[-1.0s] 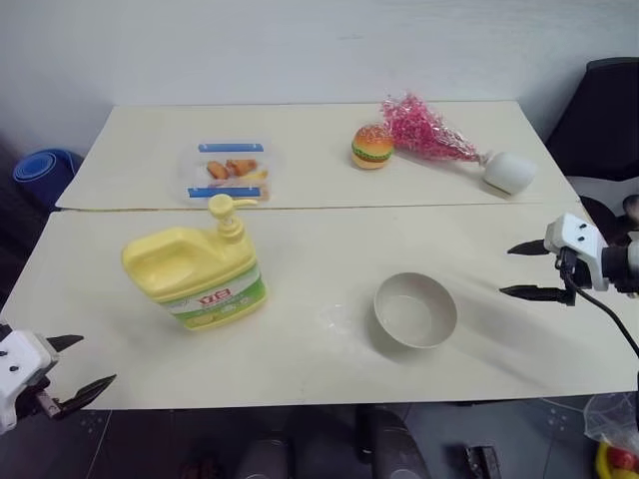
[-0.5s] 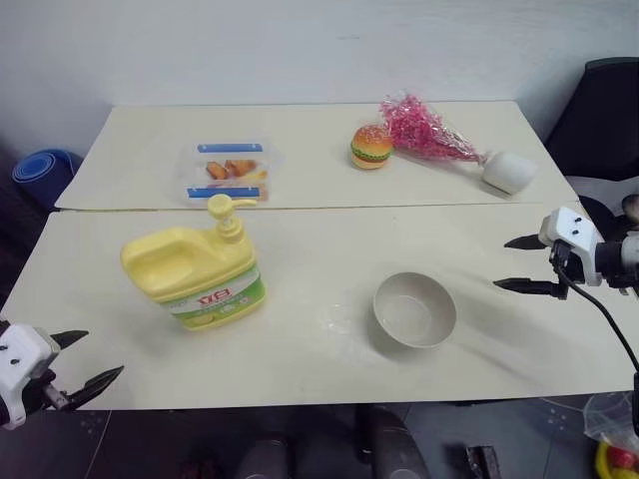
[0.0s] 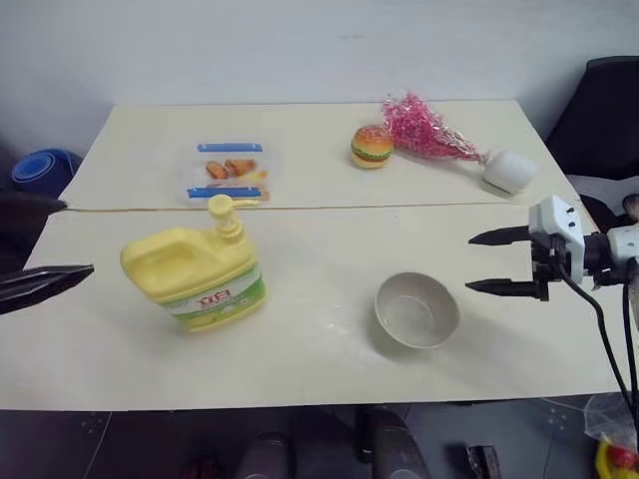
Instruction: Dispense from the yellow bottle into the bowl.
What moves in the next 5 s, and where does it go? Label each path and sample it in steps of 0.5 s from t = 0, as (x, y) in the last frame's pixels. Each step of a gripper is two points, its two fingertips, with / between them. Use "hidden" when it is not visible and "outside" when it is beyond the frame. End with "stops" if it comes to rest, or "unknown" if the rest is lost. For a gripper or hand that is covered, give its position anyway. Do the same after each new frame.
grey bowl: (415, 310) (409, 308) (409, 308) (414, 308) (401, 271) (310, 202) (281, 199) (264, 195) (248, 191) (235, 188) (238, 192)
yellow pump bottle: (199, 270) (193, 270) (193, 270) (193, 270) (193, 270) (193, 270) (176, 276) stops
left gripper: (68, 205)/(95, 267) (218, 325)/(210, 406) (238, 308)/(235, 382) (248, 297)/(245, 369) (238, 232)/(243, 306) (154, 104)/(166, 143) (208, 187)/(208, 193) (202, 192)/(202, 198) (196, 197)/(196, 203) (193, 203)/(193, 209) (191, 208)/(191, 214)
right gripper: (467, 242)/(464, 284) (419, 313)/(421, 367) (408, 327)/(406, 353) (401, 333)/(396, 342) (392, 300)/(387, 309) (313, 227)/(307, 243) (288, 225)/(284, 242) (274, 222)/(271, 239) (260, 219)/(258, 237) (249, 217)/(248, 235) (252, 221)/(251, 239)

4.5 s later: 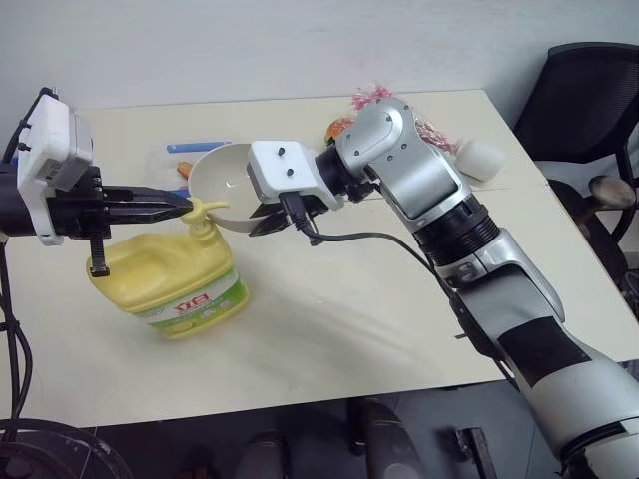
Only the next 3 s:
grey bowl: (235, 188) (238, 192) (240, 196) (242, 198) (284, 214) (366, 257) (375, 265)
left gripper: (193, 203)/(193, 209) (191, 208)/(191, 214) (189, 213)/(189, 219) (196, 229)/(196, 235) (164, 191)/(166, 210) (116, 228)/(127, 294) (127, 233)/(141, 307)
right gripper: (249, 217)/(248, 235) (252, 221)/(251, 239) (255, 225)/(254, 243) (257, 228)/(256, 245) (291, 243)/(290, 258) (359, 278)/(357, 292) (367, 267)/(366, 298)

